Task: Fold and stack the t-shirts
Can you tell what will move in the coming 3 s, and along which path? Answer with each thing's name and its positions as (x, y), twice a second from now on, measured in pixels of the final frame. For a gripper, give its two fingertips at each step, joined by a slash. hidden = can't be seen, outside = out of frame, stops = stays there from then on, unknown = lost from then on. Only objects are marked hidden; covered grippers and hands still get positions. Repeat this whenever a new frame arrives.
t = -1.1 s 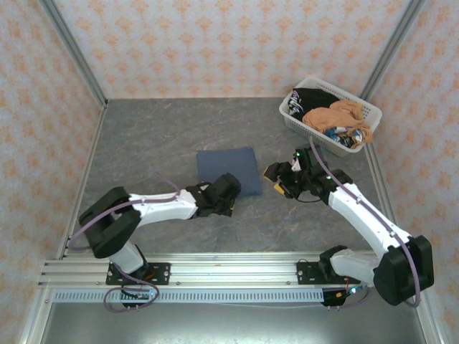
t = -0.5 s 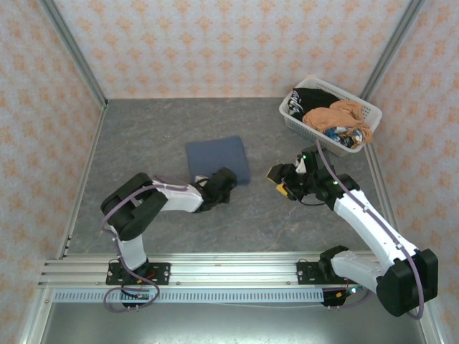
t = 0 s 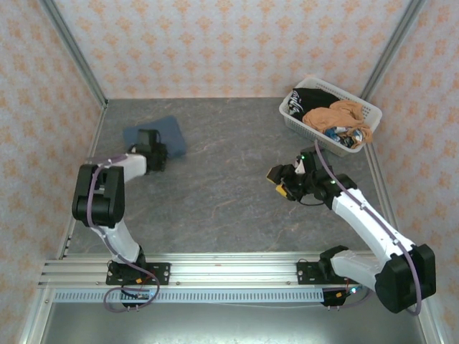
folded blue t-shirt: (155, 140) (136, 120) stops
robot's left gripper: (164, 155)/(164, 155) (138, 138)/(138, 137) (133, 144)/(142, 130) (129, 141)/(144, 120) (111, 185)/(137, 171) (123, 176)/(148, 167) (132, 168)/(157, 162)
robot's right gripper: (268, 178)/(277, 187) (264, 175)/(273, 185) (263, 166)/(272, 176) (282, 134)/(303, 150) (319, 168)/(345, 179) (315, 164)/(340, 172) (318, 159)/(341, 168)

